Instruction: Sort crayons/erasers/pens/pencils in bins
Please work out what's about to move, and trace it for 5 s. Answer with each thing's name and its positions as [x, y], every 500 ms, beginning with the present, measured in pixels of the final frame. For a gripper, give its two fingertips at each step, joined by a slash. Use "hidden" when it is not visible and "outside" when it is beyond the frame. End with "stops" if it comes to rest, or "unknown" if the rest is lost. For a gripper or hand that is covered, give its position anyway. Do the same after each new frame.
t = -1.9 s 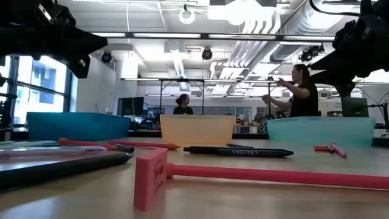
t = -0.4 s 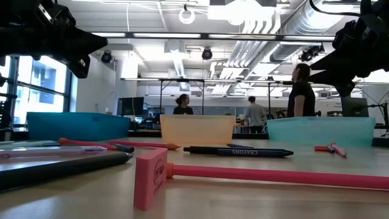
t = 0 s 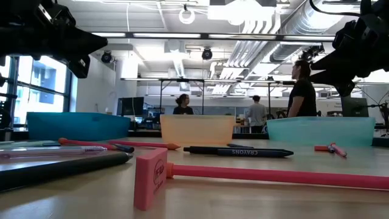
robot's right gripper: [310, 70]/[307, 81] [310, 70]/[307, 80] [310, 70]/[307, 80] [310, 70]/[307, 81] [310, 70]/[307, 80] [310, 70]/[307, 80] [308, 70]/[306, 81] [308, 37]/[305, 52] [306, 36]/[310, 50] [310, 70]/[322, 79] [318, 96]/[333, 101]

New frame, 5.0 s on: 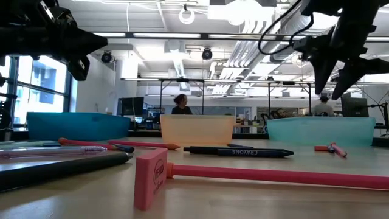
light pink pen: [339, 150] [339, 150] [339, 150] [339, 150] [339, 150] [342, 150] [351, 151] [360, 151] [360, 138] [357, 122] [321, 107]
robot's right gripper: [318, 96]/[333, 101] [324, 115]/[341, 117] [324, 124]/[343, 124] [322, 138]/[341, 137] [325, 148]/[344, 146] [328, 149]/[340, 148] [333, 149]/[336, 149] [334, 148]/[336, 148] [338, 137]/[340, 136] [320, 119]/[322, 119] [290, 106]/[292, 106]

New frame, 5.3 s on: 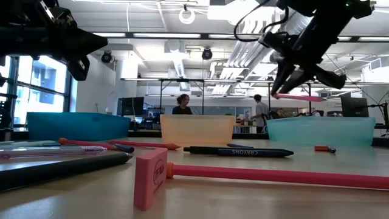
light pink pen: [299, 97] [258, 73] [228, 50] [218, 52] [212, 61] [199, 89] [202, 108] [203, 112] hidden hidden hidden
robot's left gripper: [107, 42]/[107, 42] [107, 42]/[107, 42] [107, 42]/[107, 42] [108, 42]/[108, 42] [109, 43]/[109, 43] [109, 43]/[109, 43] [109, 43]/[109, 43] [109, 43]/[109, 43] [109, 43]/[109, 43] [109, 43]/[109, 43] [112, 52]/[111, 45]
robot's right gripper: [272, 96]/[273, 97] [244, 73]/[245, 74] [223, 40]/[224, 41] [222, 33]/[222, 34] [211, 47]/[212, 48] [190, 79]/[190, 79] [192, 93]/[193, 94] [194, 101]/[195, 102] [194, 105]/[194, 106] [191, 104]/[197, 107] [201, 79]/[206, 82]

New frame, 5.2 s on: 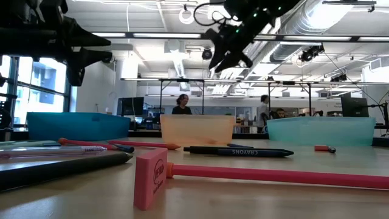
pink pen with round orange end: [88, 144] [88, 144] [88, 144] [88, 144] [88, 144] [88, 144] [88, 144] [88, 144] [88, 144] [86, 144] [80, 144]
robot's left gripper: [113, 54]/[111, 44] [113, 41]/[112, 30] [121, 28]/[121, 18] [125, 45]/[123, 37] [138, 61]/[135, 55] [148, 83]/[143, 79] [145, 113]/[135, 112] [131, 140]/[120, 141] [128, 149]/[115, 152] [132, 150]/[129, 151] [136, 149]/[136, 149]
robot's right gripper: [210, 67]/[215, 70] [222, 54]/[227, 57] [235, 40]/[239, 43] [245, 44]/[249, 47] stops

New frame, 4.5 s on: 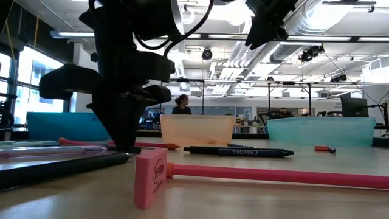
dark blue pen: [123, 148] [127, 148] [131, 124] [142, 75] [127, 77] [108, 97] hidden hidden hidden hidden hidden
robot's left gripper: [132, 150]/[129, 151] [136, 149]/[136, 149] [143, 126]/[143, 126] [156, 67]/[156, 67] [134, 68]/[134, 68] [113, 95]/[113, 95] [104, 115]/[104, 116] [103, 116]/[105, 117] [104, 109]/[109, 110] [118, 76]/[122, 74] [117, 66]/[121, 62]
robot's right gripper: [246, 46]/[251, 49] [246, 46]/[251, 49] [246, 46]/[250, 49] [247, 42]/[251, 45] [248, 35]/[252, 39] [249, 36]/[254, 40] [250, 37]/[255, 41] [246, 32]/[251, 37] [243, 38]/[247, 43] [239, 53]/[242, 57] [237, 74]/[241, 77]

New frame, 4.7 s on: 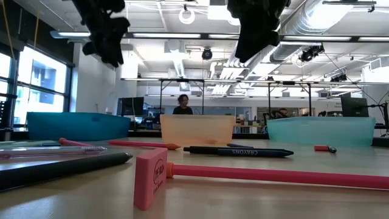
green eraser: hidden hidden hidden hidden hidden hidden hidden hidden [218, 132] [214, 103] [234, 98]
robot's left gripper: [118, 65]/[122, 63] [116, 69]/[121, 63] [116, 70]/[120, 65] stops
robot's right gripper: [238, 59]/[241, 63] [235, 85]/[241, 89] [220, 104]/[226, 109] [220, 114]/[224, 118] [215, 141]/[218, 140] [219, 158]/[222, 155] [224, 159]/[225, 158] [225, 157]/[226, 157] [222, 137]/[223, 137] [213, 103]/[215, 104] [234, 74]/[236, 75]

